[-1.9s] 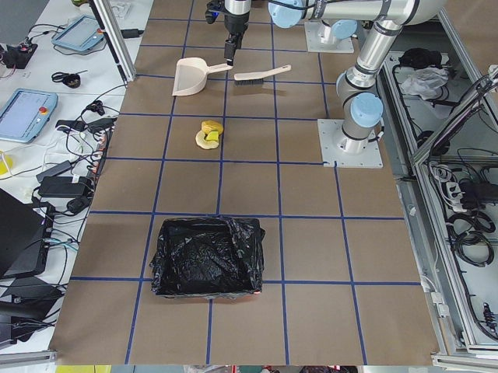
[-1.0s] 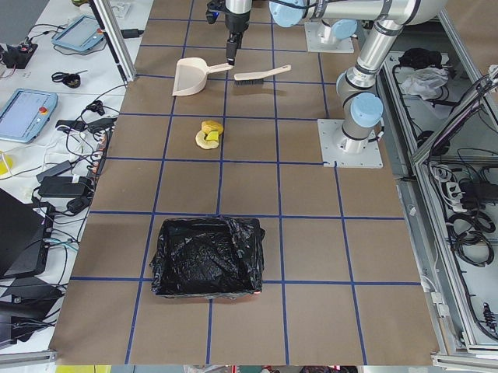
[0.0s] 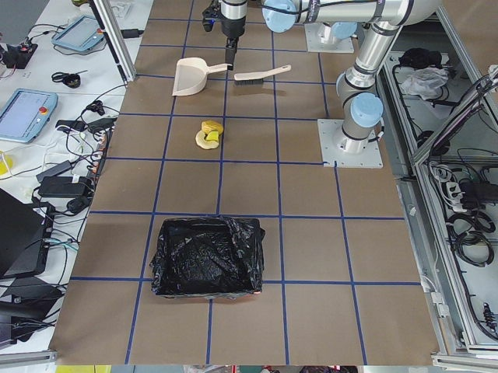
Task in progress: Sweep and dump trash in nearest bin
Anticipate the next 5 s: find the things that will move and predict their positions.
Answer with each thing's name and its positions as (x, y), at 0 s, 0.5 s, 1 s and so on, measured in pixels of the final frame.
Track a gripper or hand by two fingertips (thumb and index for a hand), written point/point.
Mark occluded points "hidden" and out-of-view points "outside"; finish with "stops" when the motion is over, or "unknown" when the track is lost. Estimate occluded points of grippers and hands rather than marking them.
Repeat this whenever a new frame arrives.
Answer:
robot's left gripper: (230, 70)/(234, 53) (230, 70)/(234, 53) (231, 70)/(235, 53) (233, 70)/(236, 54) (232, 71)/(235, 55) (221, 78)/(223, 61) (210, 82)/(213, 66) (194, 85)/(196, 70) (190, 81)/(191, 66) (200, 71)/(203, 57) (213, 75)/(216, 62)
robot's right gripper: outside outside outside outside outside outside (266, 32)/(263, 21) (275, 58)/(270, 46) (280, 71)/(274, 59) (280, 74)/(275, 63) (282, 75)/(278, 67)

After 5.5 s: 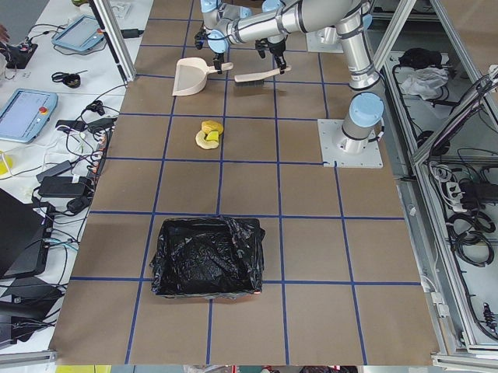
beige dustpan: (195, 75) (195, 74) (192, 72) (186, 76) (183, 92) (180, 108) (189, 127) (201, 148) (205, 158) (208, 167) (207, 167)
beige hand brush: (258, 77) (259, 76) (260, 75) (262, 71) (264, 70) (266, 69) hidden hidden hidden hidden hidden
robot's left gripper: (220, 73)/(222, 61) (222, 72)/(223, 67) (221, 70)/(222, 65) (212, 75)/(214, 70) (204, 93)/(208, 88) (201, 114)/(207, 110) (202, 140)/(210, 137) (204, 169)/(213, 168) (199, 184)/(208, 184) (197, 189)/(206, 190) (199, 189)/(208, 190)
robot's right gripper: (282, 75)/(279, 68) (281, 73)/(280, 70) (283, 73)/(282, 70) (284, 73)/(285, 70) (280, 75)/(283, 72) (277, 76)/(280, 73) (269, 82)/(273, 79) (261, 99)/(265, 96) (261, 121)/(264, 118) (260, 133)/(263, 130) (255, 141)/(258, 138)

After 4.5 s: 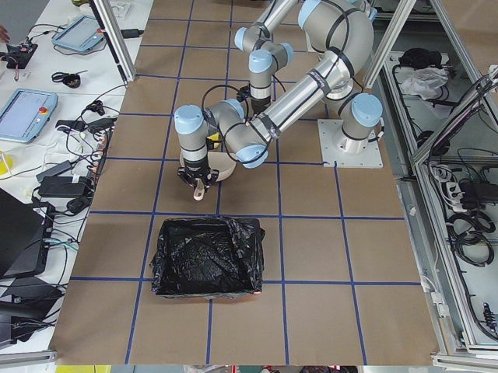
beige hand brush: hidden hidden hidden hidden hidden hidden hidden (230, 126) (239, 108) (248, 89) (256, 72)
pale curved croissant: (205, 141) hidden hidden hidden hidden hidden hidden hidden hidden hidden (199, 162)
golden bread roll: hidden hidden hidden hidden hidden (215, 148) (216, 152) (217, 158) stops
robot's left gripper: (197, 189)/(206, 190) (199, 189)/(208, 190) (200, 190)/(208, 190) (200, 190)/(208, 190) (200, 190)/(209, 190) (201, 189)/(209, 189) (201, 189)/(209, 189) (201, 189)/(209, 189) (201, 189)/(209, 189) (203, 191)/(212, 191) (211, 190)/(220, 189)
robot's right gripper: (259, 133)/(263, 130) (255, 141)/(258, 138) (256, 138)/(259, 134) (262, 127)/(265, 123) (256, 125)/(258, 121) (251, 128)/(251, 123) (246, 132)/(245, 129) (247, 125)/(244, 122) (252, 102)/(251, 98) (269, 76)/(268, 72) (281, 70)/(280, 67)

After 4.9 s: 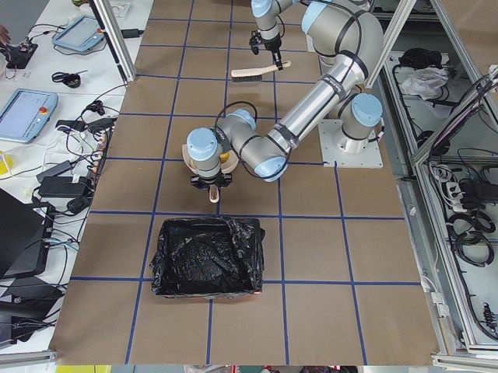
beige dustpan: (211, 162) (212, 178) (214, 195) (214, 220) (213, 255) (207, 280) (191, 286) (176, 292) (168, 272) (160, 247) (154, 221)
pale curved croissant: (199, 162) hidden hidden hidden hidden (195, 273) (193, 268) (191, 263) (190, 259) (190, 257) (190, 254)
golden bread roll: (220, 157) hidden hidden hidden hidden (222, 253) hidden hidden hidden hidden (221, 243)
robot's left gripper: (210, 190)/(219, 189) (217, 195)/(226, 194) (215, 219)/(225, 219) (214, 261)/(225, 260) (218, 298)/(230, 296) (212, 326)/(225, 323) (194, 329)/(207, 326) (189, 325)/(203, 323) (188, 314)/(202, 313) (184, 295)/(199, 295) (175, 242)/(188, 240)
robot's right gripper: (280, 70)/(279, 66) (284, 74)/(284, 71) (285, 74)/(286, 71) (284, 73)/(284, 70) (281, 74)/(281, 66) (273, 68)/(274, 57) (262, 40)/(263, 28) (253, 17)/(255, 5) outside outside outside

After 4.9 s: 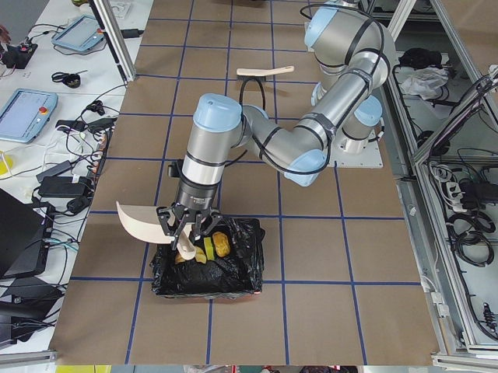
beige dustpan: (153, 225) (157, 190) (160, 154) (165, 125) (170, 102) (175, 79) (182, 72) (189, 71) (193, 70) stops
human hand: (7, 33)/(11, 41) (7, 33)/(11, 41) (8, 33)/(12, 41) (8, 33)/(12, 41) (9, 33)/(12, 41) (9, 32)/(12, 40) (6, 31)/(9, 35) (2, 30)/(4, 29) outside outside outside
robot's left gripper: (174, 249)/(188, 248) (181, 195)/(192, 191) (190, 160)/(197, 155) (199, 134)/(204, 128) (202, 102)/(204, 97) (208, 76)/(209, 70) (213, 65)/(215, 59) (218, 67)/(219, 62) (217, 71)/(217, 66) (218, 70)/(218, 65) (221, 68)/(221, 63)

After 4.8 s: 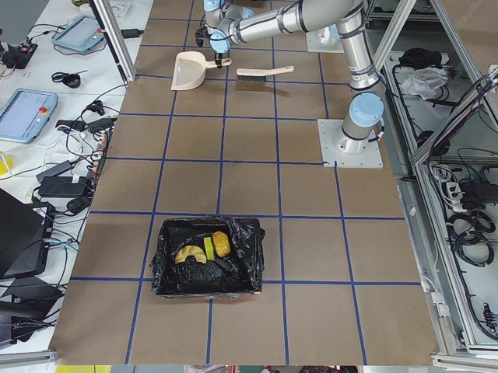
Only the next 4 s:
robot's left gripper: (220, 68)/(220, 63) (221, 68)/(222, 63) (220, 65)/(220, 54) (217, 64)/(217, 51) (218, 70)/(216, 57) (222, 72)/(221, 59) (232, 62)/(232, 49) (236, 53)/(238, 38) (238, 54)/(240, 39)

